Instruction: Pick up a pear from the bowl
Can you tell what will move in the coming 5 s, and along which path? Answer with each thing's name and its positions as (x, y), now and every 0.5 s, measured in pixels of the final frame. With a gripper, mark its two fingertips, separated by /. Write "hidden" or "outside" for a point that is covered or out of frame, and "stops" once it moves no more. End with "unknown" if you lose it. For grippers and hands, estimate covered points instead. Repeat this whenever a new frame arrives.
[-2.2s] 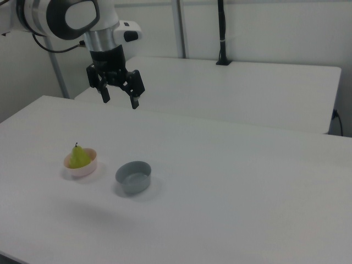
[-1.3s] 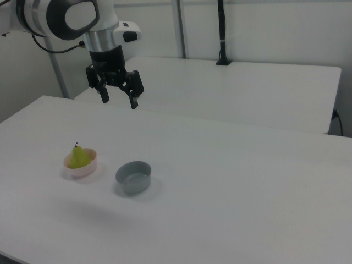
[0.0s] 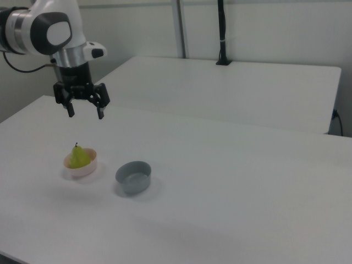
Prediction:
green pear: (80, 158) (80, 158) (80, 158) (80, 158) (80, 158) (81, 152) (83, 139) (88, 120) (105, 114) (126, 112) (147, 111)
gripper: (102, 117)/(75, 116) (88, 134)/(65, 131) (88, 146)/(66, 143) (87, 156)/(66, 152) (85, 159)/(73, 157) (86, 154)/(74, 152) (89, 138)/(77, 136) (95, 118)/(81, 117) (105, 107)/(89, 106) (128, 108)/(111, 107) (155, 108)/(138, 108)

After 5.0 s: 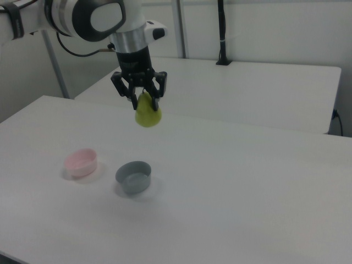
green pear: (147, 111) (166, 131) (180, 151) (186, 169) (187, 175) (189, 179) (190, 184) stops
gripper: (155, 109)/(138, 108) (177, 127)/(160, 127) (190, 153)/(174, 152) (194, 169)/(178, 167) (196, 179)/(181, 176) (198, 182)/(182, 180) (203, 174)/(176, 170) (193, 149)/(165, 145) (172, 129)/(145, 121) (147, 114)/(122, 106) (136, 109)/(110, 105)

